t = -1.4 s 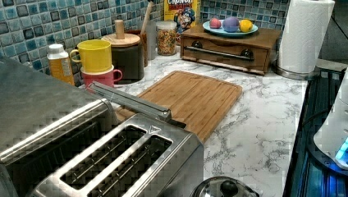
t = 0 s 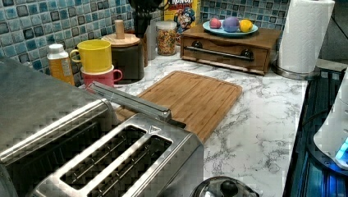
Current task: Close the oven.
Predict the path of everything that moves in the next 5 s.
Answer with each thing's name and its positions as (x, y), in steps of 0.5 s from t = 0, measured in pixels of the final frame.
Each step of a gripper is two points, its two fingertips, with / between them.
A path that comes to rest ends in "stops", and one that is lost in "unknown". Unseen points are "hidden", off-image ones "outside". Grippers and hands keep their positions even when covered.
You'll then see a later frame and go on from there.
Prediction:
black robot gripper: (139, 38)/(141, 37) (144, 55)/(146, 55) (148, 73)/(151, 74) (149, 96)/(152, 97) (144, 103)/(147, 104) (138, 101)/(141, 102) (127, 97)/(130, 98) (129, 98)/(132, 99) (133, 104)/(136, 106) (131, 111)/(134, 112) (125, 102)/(128, 103)

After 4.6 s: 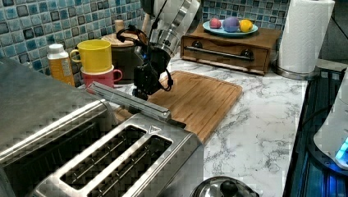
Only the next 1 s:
glass oven door with metal handle: (121, 117) (118, 110) (113, 104)
black robot gripper: (130, 112)/(134, 113) (122, 100)/(126, 101) (112, 90)/(116, 91)

